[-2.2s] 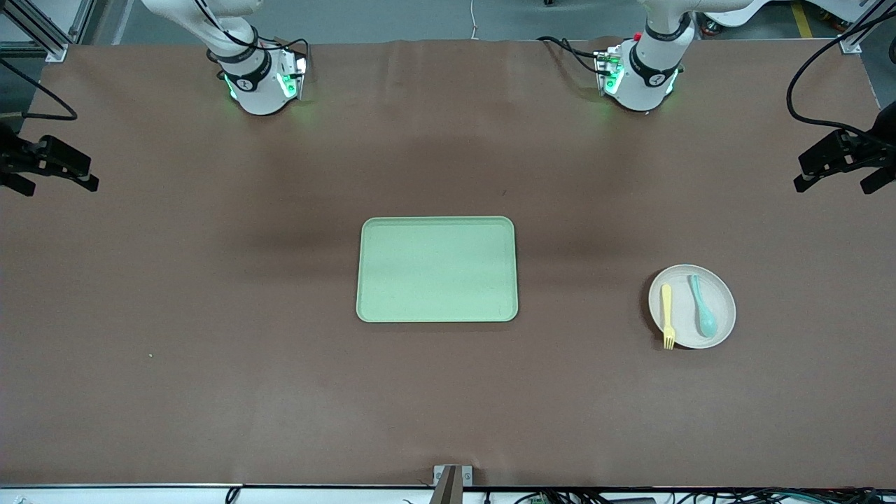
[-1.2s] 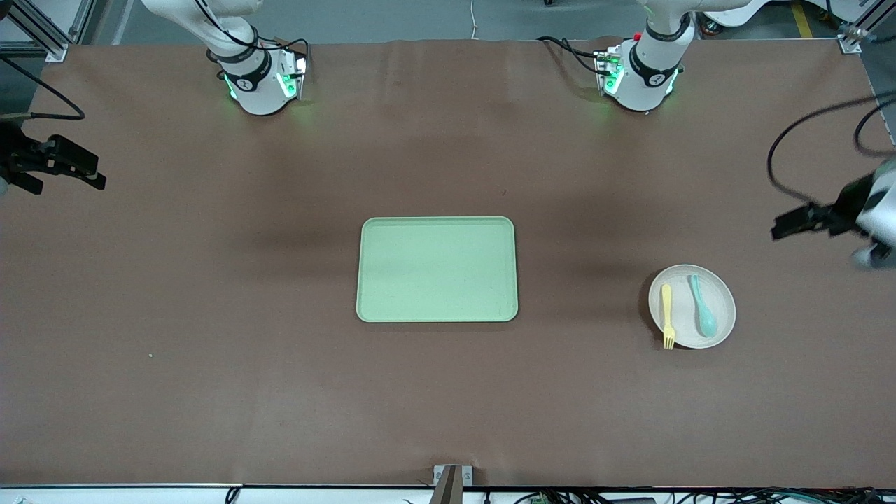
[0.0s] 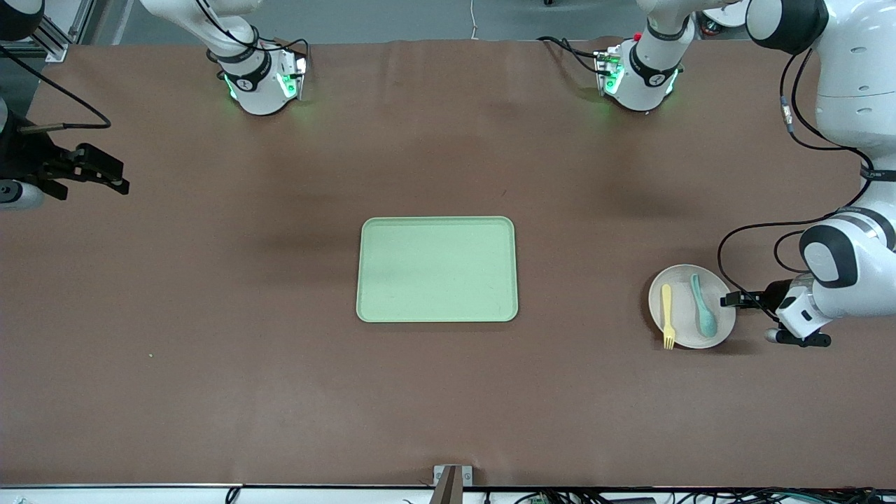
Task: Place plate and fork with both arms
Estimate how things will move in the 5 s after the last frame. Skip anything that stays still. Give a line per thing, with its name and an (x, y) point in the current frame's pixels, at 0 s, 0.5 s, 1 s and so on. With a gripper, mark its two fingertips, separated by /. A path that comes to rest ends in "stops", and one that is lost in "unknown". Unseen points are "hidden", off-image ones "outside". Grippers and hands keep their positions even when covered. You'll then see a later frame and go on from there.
round beige plate: (692, 307) (691, 306) (685, 309) (653, 317) (566, 305) (491, 292) (470, 282) stops
yellow fork: (668, 316) (667, 316) (660, 319) (626, 326) (539, 315) (466, 304) (448, 293) stops
teal spoon: (703, 308) (702, 308) (697, 313) (666, 321) (580, 308) (505, 294) (484, 282) stops
robot's left gripper: (723, 303)/(742, 305) (723, 304)/(731, 305) (725, 307)/(727, 307) (707, 326)/(709, 326) (607, 307)/(609, 308) (525, 288)/(526, 288) (505, 272)/(506, 272) (499, 274)/(514, 274) (566, 317)/(597, 310) (675, 304)/(711, 297) (730, 234)/(780, 230)
robot's right gripper: (68, 194)/(125, 189) (67, 194)/(124, 189) (67, 193)/(124, 189) (70, 194)/(127, 189) (115, 203)/(170, 198) (209, 223)/(258, 219) (310, 248)/(356, 247) (376, 262)/(417, 260) (416, 267)/(451, 263) (428, 286)/(457, 283) (437, 290)/(465, 288)

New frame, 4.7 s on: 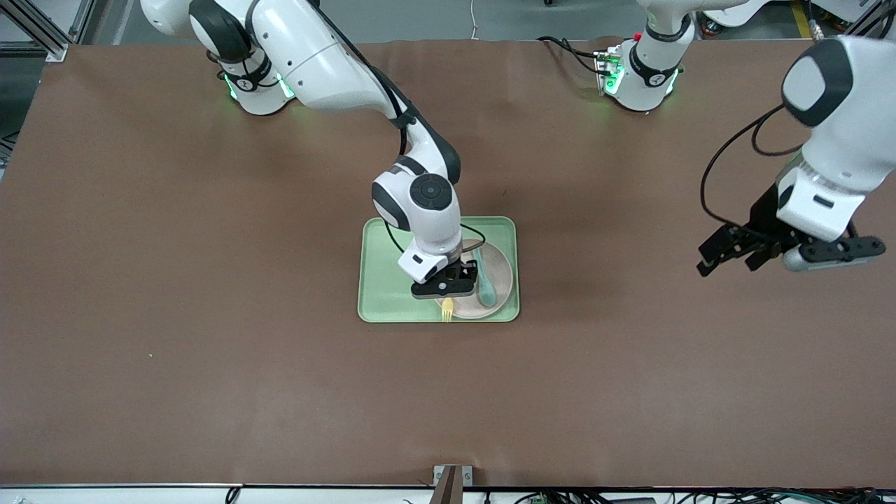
yellow fork: (448, 290) (448, 290) (448, 290) (454, 290) (446, 288) (421, 283) (393, 283) stops
robot's left gripper: (701, 275)/(745, 270) (748, 211)/(801, 209) (768, 209)/(826, 209) (783, 211)/(845, 212) stops
robot's right gripper: (433, 291)/(461, 289) (437, 291)/(464, 289) (443, 290)/(461, 290) (451, 288)/(457, 288) (450, 288)/(457, 288) (418, 277)/(425, 277) (391, 281)/(397, 281) (388, 275)/(396, 275) (377, 271)/(407, 271) (315, 257)/(352, 259) (162, 207)/(205, 204)

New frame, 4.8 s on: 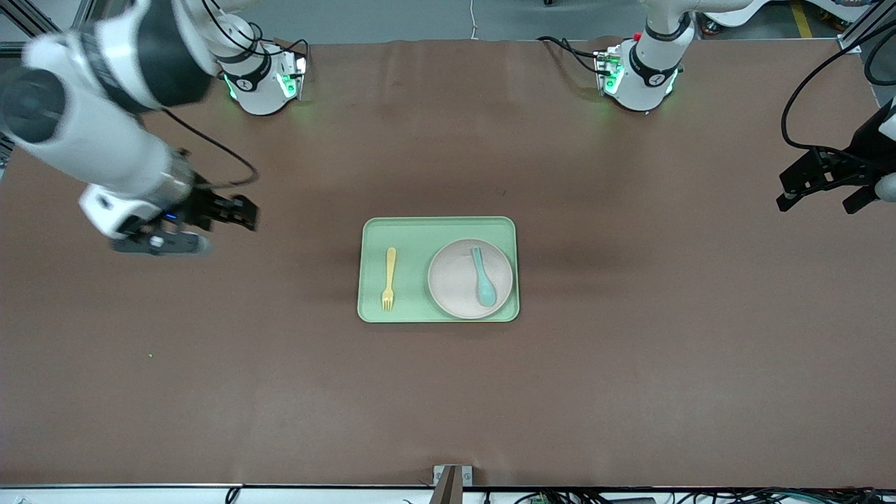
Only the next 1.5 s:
robot's right gripper: (214, 227)/(255, 227) (88, 185)/(135, 179) (38, 180)/(94, 172) (14, 183)/(76, 176)

